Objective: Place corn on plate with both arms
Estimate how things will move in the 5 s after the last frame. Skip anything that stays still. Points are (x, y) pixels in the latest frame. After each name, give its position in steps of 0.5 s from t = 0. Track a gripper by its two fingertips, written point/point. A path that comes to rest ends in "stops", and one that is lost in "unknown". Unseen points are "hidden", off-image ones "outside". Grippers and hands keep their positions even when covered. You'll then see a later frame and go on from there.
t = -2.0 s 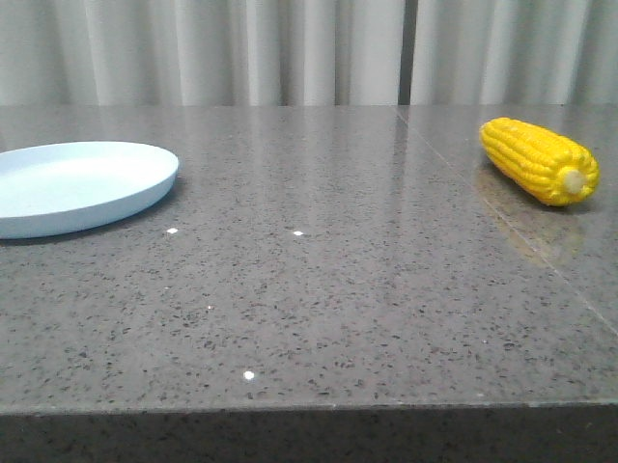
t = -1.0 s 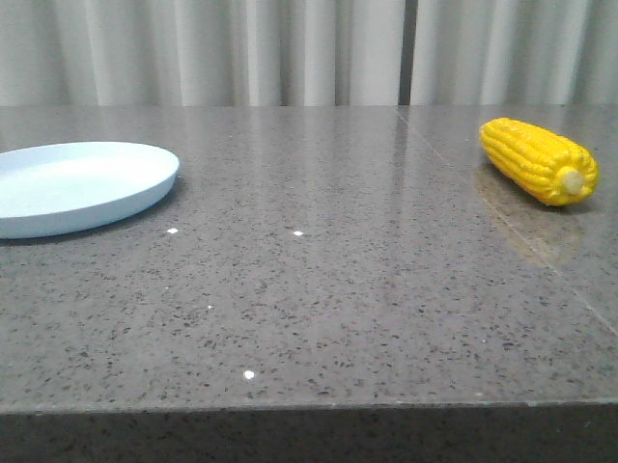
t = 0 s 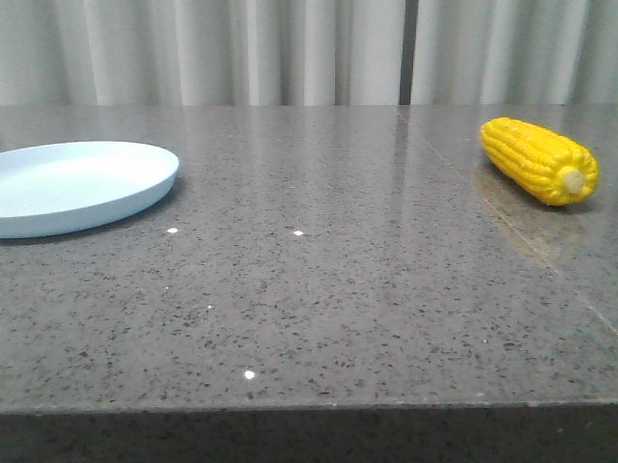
light blue plate: (60, 188) (60, 188) (60, 188) (60, 188) (60, 188) (60, 188) (61, 188) (94, 163) (210, 98) (264, 176) (267, 184)
robot's left gripper: outside outside outside outside outside outside outside outside (126, 75)/(128, 74) (165, 155)/(169, 154) (98, 89)/(150, 79)

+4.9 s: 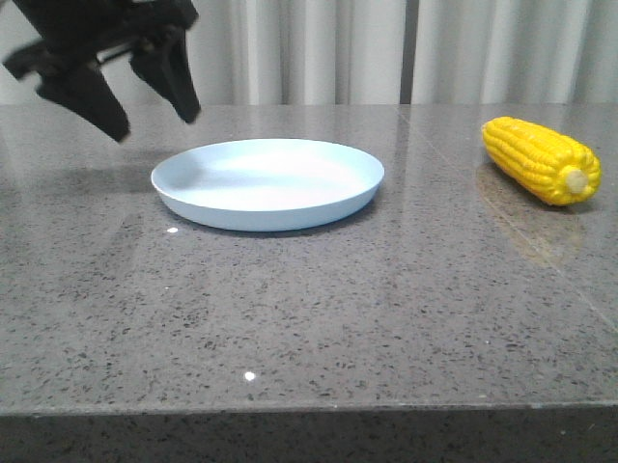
yellow corn cob: (540, 161) (540, 161) (540, 161) (540, 161) (540, 161) (541, 160) (547, 154) (522, 137) (361, 79) (316, 133) (294, 161)
robot's left gripper: (127, 118)/(178, 105) outside outside outside stops
robot's right gripper: outside outside outside outside outside (595, 57)/outside (505, 153)/(573, 163) (521, 125)/(568, 132) (344, 58)/(393, 64) (285, 142)/(335, 146) (258, 153)/(330, 163)

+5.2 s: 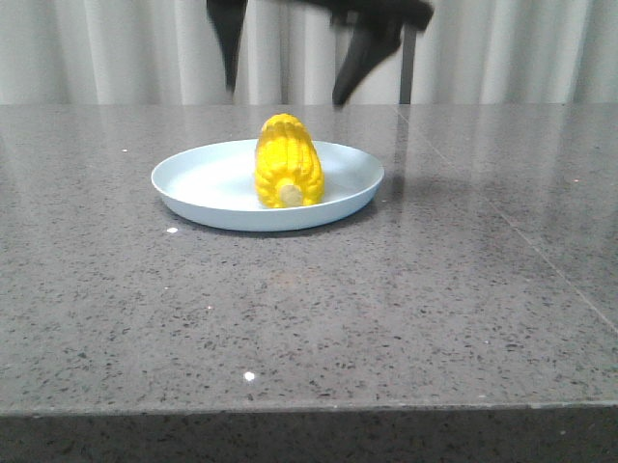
robot's right gripper: (251, 83)/(331, 100) outside outside outside outside outside outside outside outside stops

